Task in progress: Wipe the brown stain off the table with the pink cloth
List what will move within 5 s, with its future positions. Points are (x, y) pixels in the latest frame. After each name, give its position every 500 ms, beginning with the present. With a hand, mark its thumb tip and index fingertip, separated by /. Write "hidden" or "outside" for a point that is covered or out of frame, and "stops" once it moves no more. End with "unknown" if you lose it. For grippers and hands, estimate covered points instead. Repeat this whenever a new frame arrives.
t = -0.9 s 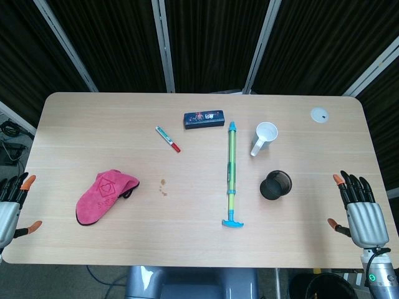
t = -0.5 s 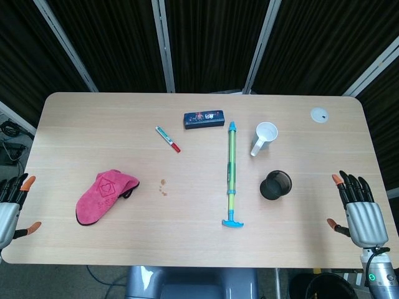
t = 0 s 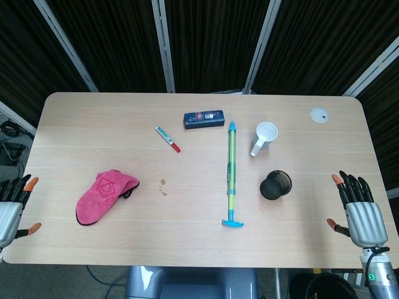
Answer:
pink cloth: (105, 196) (105, 196) (105, 196) (105, 196) (117, 187) (147, 174) (168, 190) (163, 193) (140, 183) (157, 189) (180, 201)
left hand: (41, 224)/(37, 178) (59, 211)/(67, 168) (86, 202)/(99, 164) (99, 198)/(110, 172) (110, 191)/(117, 172) (136, 182)/(144, 162) (159, 196)/(168, 177) (156, 198)/(165, 180) (133, 188)/(142, 170) (148, 197)/(158, 180) (171, 209)/(181, 193)
right hand: (327, 219)/(332, 175) (327, 219)/(334, 174) (330, 218)/(337, 173) (330, 217)/(339, 172) (330, 216)/(339, 172) (330, 216)/(340, 171) (331, 216)/(342, 172) stops

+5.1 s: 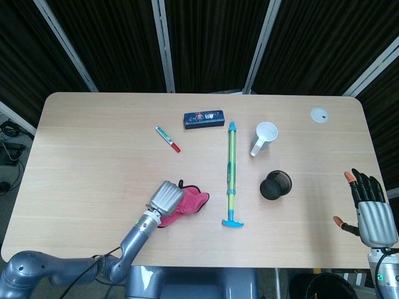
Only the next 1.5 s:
pink cloth: (181, 203) (130, 181) (102, 155) (116, 176)
left hand: (173, 210)/(183, 194) (122, 187)/(131, 168) (90, 164)/(94, 144) (103, 171)/(111, 131)

